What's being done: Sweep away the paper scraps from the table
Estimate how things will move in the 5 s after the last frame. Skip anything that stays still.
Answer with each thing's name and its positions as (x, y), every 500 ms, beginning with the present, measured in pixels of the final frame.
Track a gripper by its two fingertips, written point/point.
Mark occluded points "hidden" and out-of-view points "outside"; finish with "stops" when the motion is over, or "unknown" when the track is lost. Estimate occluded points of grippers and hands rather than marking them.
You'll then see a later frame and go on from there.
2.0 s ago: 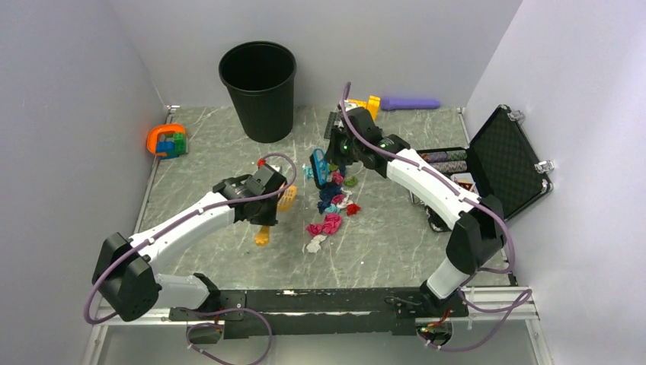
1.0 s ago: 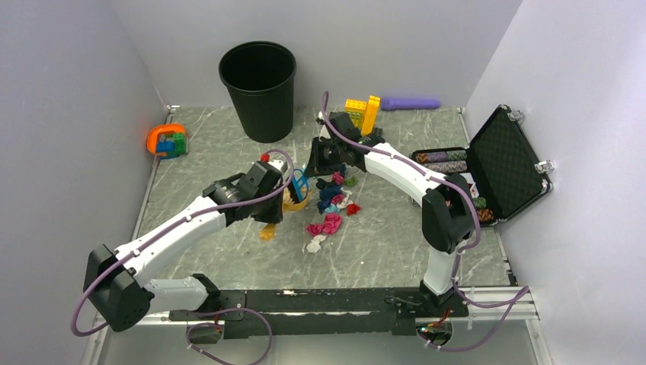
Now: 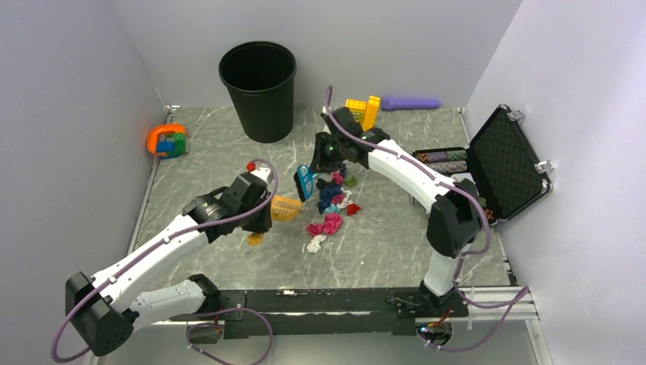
yellow slotted scoop: (278, 215) (271, 226) (259, 227) (255, 224) (276, 231) (289, 246) (297, 241) (301, 238) (304, 236) (306, 234) (306, 214)
blue hand brush: (306, 181) (320, 213) (319, 240) (329, 223) (348, 185) (376, 202) (375, 207) (357, 206) (336, 212) (334, 212) (350, 206)
large pink paper scrap: (325, 225) (325, 225) (325, 225) (328, 217) (334, 217) (333, 221) (333, 221) (332, 222) (324, 227) (321, 228) (319, 207)
red paper scrap: (353, 209) (353, 209) (353, 209) (353, 209) (356, 207) (356, 207) (356, 207) (348, 209) (330, 218) (325, 220) (323, 201)
white paper scrap: (315, 243) (315, 243) (315, 242) (331, 216) (334, 208) (327, 210) (327, 210) (325, 209) (319, 209) (319, 210) (314, 210)
light blue paper scrap: (331, 209) hidden hidden hidden (339, 200) (336, 204) (336, 204) (333, 204) hidden hidden (314, 203)
tiny magenta paper scrap: (338, 199) hidden hidden hidden (340, 198) (340, 198) (340, 198) (337, 198) hidden hidden (315, 201)
small white paper scrap: (345, 201) hidden hidden hidden hidden (347, 198) (347, 198) (341, 201) hidden hidden (324, 204)
robot's left gripper: (266, 223)/(270, 224) (259, 245)/(264, 246) (246, 233)/(251, 233) (243, 235)/(248, 235) (260, 239)/(265, 240) (272, 247)/(276, 251) (281, 244)/(284, 248) (284, 239)/(287, 242) (290, 237)/(293, 240) (289, 241)/(292, 244) (294, 237)/(297, 240)
robot's right gripper: (311, 170)/(313, 170) (347, 180)/(349, 180) (311, 235)/(313, 234) (326, 215)/(328, 213) (349, 179)/(351, 178) (376, 189)/(378, 189) (372, 196)/(374, 196) (355, 192)/(357, 191) (325, 202)/(327, 201) (330, 204)/(332, 203) (352, 182)/(354, 182)

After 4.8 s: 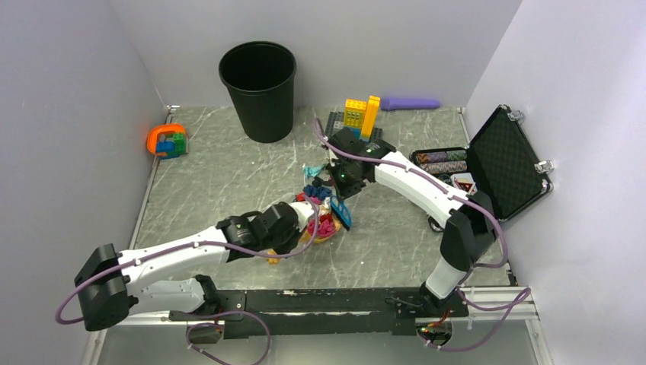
yellow slotted scoop: (308, 233) (303, 183) (294, 117) (285, 83) (281, 66) (271, 57) (270, 77) (250, 131) (222, 185) (240, 193) (275, 205)
blue hand brush: (341, 211) (364, 197) (376, 192) (378, 195) (380, 196) (375, 194) (345, 185) (297, 187) (280, 209) (315, 188) (331, 165)
large pink paper scrap: (322, 226) (313, 176) (301, 106) (280, 73) hidden hidden hidden hidden hidden hidden hidden
red paper scrap: (326, 219) (317, 171) (305, 103) (284, 70) (270, 66) hidden hidden hidden hidden hidden hidden
white paper scrap: (322, 210) (300, 211) (289, 212) (289, 212) (289, 212) (289, 212) (289, 212) (289, 212) (291, 210) (317, 194) (300, 207)
tiny magenta paper scrap: (315, 201) (315, 201) (315, 201) (315, 201) (315, 201) (315, 201) (315, 201) (315, 201) (315, 201) (329, 196) (322, 197)
robot's left gripper: (293, 241)/(296, 244) (292, 214)/(296, 216) (283, 133)/(287, 134) (272, 84)/(275, 82) (277, 83)/(277, 79) (264, 70)/(263, 66) (267, 88)/(269, 84) (245, 160)/(249, 159) (216, 202)/(221, 200) (232, 209)/(236, 208) (260, 216)/(264, 218)
robot's right gripper: (340, 198)/(342, 198) (375, 165)/(377, 165) (378, 178)/(380, 178) (382, 181)/(384, 181) (382, 181)/(384, 181) (381, 184)/(384, 184) (347, 177)/(349, 177) (304, 166)/(305, 166) (279, 197)/(281, 197) (313, 178)/(314, 177) (331, 154)/(333, 154)

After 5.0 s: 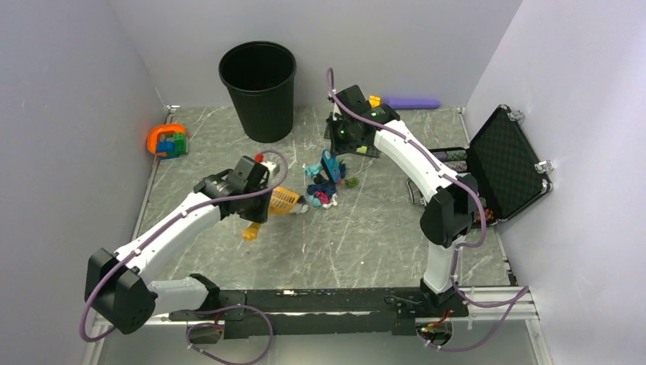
yellow slotted scoop: (276, 206) (272, 212) (267, 219) (272, 218) (284, 211) (290, 208) (294, 206) (298, 202) (301, 200) (305, 180) (288, 141)
blue hand brush: (331, 164) (371, 165) (372, 173) (365, 176) (345, 183) (328, 191) (321, 196) (332, 189) (354, 174) (365, 178) (368, 180)
white paper scrap: (300, 208) (297, 212) (297, 212) (300, 208) (307, 202) (307, 204) (304, 206) (306, 200) (309, 197) (311, 177) (294, 137)
light blue paper scrap: (316, 202) (312, 207) (312, 207) (315, 205) (323, 205) (317, 216) (309, 225) stops
small pink paper scrap: (335, 178) (335, 178) (335, 178) (335, 178) (325, 182) hidden hidden (315, 180) (317, 175) (319, 153) (300, 112)
green paper scrap: (351, 181) (351, 181) (351, 181) (351, 181) (337, 187) (319, 194) (309, 196) (314, 189) (321, 186) (320, 164) (300, 124)
black paper scrap: (320, 179) (320, 179) (320, 179) (321, 179) hidden hidden hidden hidden hidden (292, 189) (292, 189)
dark blue paper scrap: (323, 189) (322, 189) (322, 189) (322, 189) (316, 190) (313, 197) (315, 202) (318, 198) (325, 193) (325, 171) (307, 129)
small dark blue paper scrap: (342, 169) (342, 169) (342, 169) (342, 169) (332, 177) hidden hidden (326, 198) (336, 196) (349, 200) (352, 202)
tiny magenta paper scrap: (322, 197) (322, 197) (322, 197) (323, 197) (324, 196) (320, 206) (314, 216) stops
small white paper scrap: (330, 202) (330, 202) (330, 202) (330, 202) (328, 202) (324, 210) (319, 219) stops
robot's left gripper: (261, 217)/(265, 218) (256, 221)/(261, 223) (247, 226)/(251, 228) (256, 224)/(259, 226) (265, 219)/(269, 222) (277, 212)/(280, 215) (282, 217)/(285, 219) (286, 212)/(289, 214) (288, 209)/(291, 211) (292, 195)/(296, 197) (276, 159)/(280, 161)
robot's right gripper: (333, 154)/(335, 153) (371, 153)/(373, 152) (373, 163)/(374, 163) (362, 163)/(364, 163) (342, 172)/(344, 172) (321, 181)/(323, 180) (316, 187)/(317, 186) (333, 177)/(334, 177) (355, 164)/(357, 164) (371, 166)/(373, 166) (373, 169)/(375, 169)

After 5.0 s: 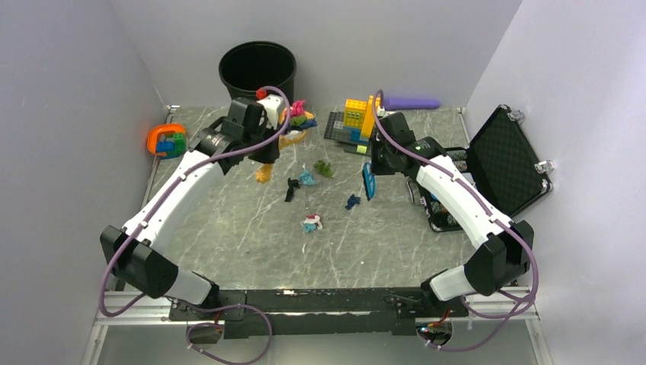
yellow slotted scoop: (286, 137) (279, 91) (276, 75) (272, 65) (262, 56) (295, 70) (262, 118) (246, 144) (243, 159) (249, 167) (253, 172)
blue hand brush: (368, 180) (368, 182) (367, 183) (366, 186) (363, 187) (351, 175) (297, 166) (323, 175) (341, 171) (341, 169) (340, 174)
white paper scrap: (292, 133) (283, 87) (271, 71) hidden hidden hidden hidden hidden hidden hidden hidden
light blue paper scrap: (307, 177) (307, 177) (307, 177) (307, 177) (307, 177) (307, 177) (307, 177) (334, 179) (349, 180) (348, 180) (351, 186)
small pink paper scrap: (298, 108) (286, 62) hidden hidden hidden hidden hidden hidden hidden hidden hidden
green paper scrap: (298, 120) (287, 73) hidden hidden hidden hidden hidden hidden hidden hidden hidden
green paper scrap: (323, 168) (323, 168) (323, 168) (323, 168) (323, 168) (323, 168) (323, 168) (330, 166) (335, 165) (338, 167) (351, 175)
black paper scrap: (292, 189) (292, 189) (292, 189) (292, 189) (292, 189) (292, 189) (292, 189) (321, 192) (344, 195) stops
dark blue paper scrap: (305, 125) (294, 78) (270, 60) hidden hidden hidden hidden hidden hidden hidden hidden
robot's left gripper: (274, 154)/(279, 155) (270, 107)/(274, 107) (272, 93)/(275, 91) (275, 83)/(274, 80) (265, 77)/(263, 74) (290, 94)/(290, 91) (257, 145)/(260, 144) (233, 180)/(238, 179) (239, 180)/(243, 179) (243, 188)/(247, 187) (247, 193)/(251, 192)
robot's right gripper: (373, 169)/(375, 169) (373, 171)/(375, 171) (372, 172)/(374, 172) (370, 173)/(372, 173) (370, 175)/(372, 175) (357, 164)/(359, 165) (301, 151)/(303, 151) (307, 167)/(309, 168) (349, 156)/(351, 157) (343, 149)/(344, 150) (352, 160)/(353, 162)

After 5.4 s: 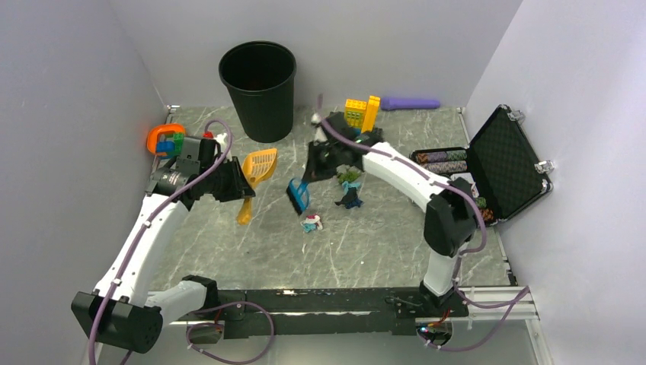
yellow slotted scoop: (256, 175) (267, 184) (287, 202) (309, 223) (316, 226) (318, 223) (317, 225) (315, 224) (312, 201) (310, 179) (298, 151)
blue hand brush: (299, 195) (333, 189) (364, 180) (384, 181) (383, 189) (369, 191) (357, 194) (348, 196) (360, 193) (372, 190) (380, 189)
light blue paper scrap: (351, 186) (350, 186) (350, 185) (350, 185) (351, 185) (350, 186) (345, 187) (340, 188) (338, 187) stops
light blue paper scrap: (309, 226) (334, 209) (348, 201) (346, 205) (345, 206) (341, 209) (332, 214) (324, 216) (320, 192) (316, 168) (301, 140)
black paper scrap: (347, 198) (357, 193) (362, 191) (361, 191) (361, 191) (355, 191) (341, 196) (329, 199) (327, 196) (324, 192) (323, 191)
small dark blue paper scrap: (354, 203) (366, 198) (372, 195) (372, 195) (372, 195) (364, 197) (349, 206) (336, 209) (331, 185) (327, 161) (311, 133)
tiny magenta paper scrap: (311, 217) (342, 211) (361, 208) (360, 208) (360, 208) (356, 211) (344, 219) (333, 223) (329, 197) (326, 172) (312, 144)
small white paper scrap: (316, 222) (339, 214) (353, 209) (353, 209) (353, 209) (351, 213) (346, 223) (342, 228) (338, 202) (333, 177) (321, 147)
robot's left gripper: (250, 195)/(254, 194) (253, 195)/(256, 194) (277, 218)/(281, 219) (295, 236)/(298, 239) (301, 227)/(304, 231) (302, 227)/(305, 230) (300, 229)/(303, 232) (297, 236)/(300, 239) (297, 231)/(300, 233) (301, 205)/(304, 207) (282, 165)/(286, 166)
robot's right gripper: (304, 180)/(306, 180) (326, 196)/(328, 196) (364, 158)/(366, 158) (386, 168)/(388, 167) (380, 176)/(382, 175) (361, 180)/(362, 179) (341, 192)/(343, 192) (350, 184)/(351, 183) (372, 179)/(374, 179) (379, 178)/(381, 178) (384, 177)/(386, 176)

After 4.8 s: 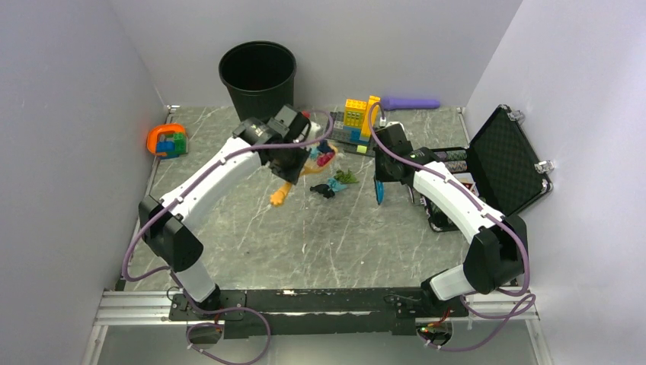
yellow slotted scoop: (309, 166) (285, 132) (270, 98) (267, 72) (253, 60) (246, 65) (242, 100) (237, 135) (241, 164) (272, 189) (285, 212)
blue hand brush: (378, 189) (383, 191) (381, 193) (380, 195) (378, 198) (367, 191) (344, 175) (321, 160) (320, 158) (348, 165) (368, 157)
light blue paper scrap: (336, 185) (336, 185) (336, 185) (336, 185) (336, 185) (336, 185) (336, 185) (336, 185) (338, 186) (350, 197) (350, 197)
light blue paper scrap: (314, 154) (285, 122) (267, 91) (264, 70) hidden hidden hidden hidden hidden hidden hidden
small dark blue paper scrap: (324, 147) (294, 114) (276, 81) (267, 61) hidden hidden hidden hidden hidden hidden hidden
tiny magenta paper scrap: (324, 158) (297, 125) (280, 92) (272, 64) hidden hidden hidden hidden hidden hidden hidden
small white paper scrap: (331, 163) (308, 125) (306, 163) (306, 163) (306, 163) (306, 163) (307, 164) (308, 164) (317, 171) (336, 187) (337, 188)
robot's left gripper: (293, 181)/(296, 183) (271, 154)/(275, 155) (260, 123)/(264, 123) (266, 95)/(269, 94) (257, 79)/(255, 76) (256, 74)/(254, 70) (280, 92)/(279, 89) (248, 145)/(251, 143) (241, 188)/(244, 186) (265, 210)/(270, 210) (270, 225)/(274, 227)
robot's right gripper: (381, 175)/(383, 175) (385, 177)/(387, 176) (383, 178)/(385, 178) (382, 182)/(384, 182) (380, 186)/(382, 186) (378, 185)/(380, 185) (343, 142)/(345, 142) (315, 138)/(316, 139) (333, 157)/(334, 158) (354, 152)/(356, 152) (369, 144)/(371, 144)

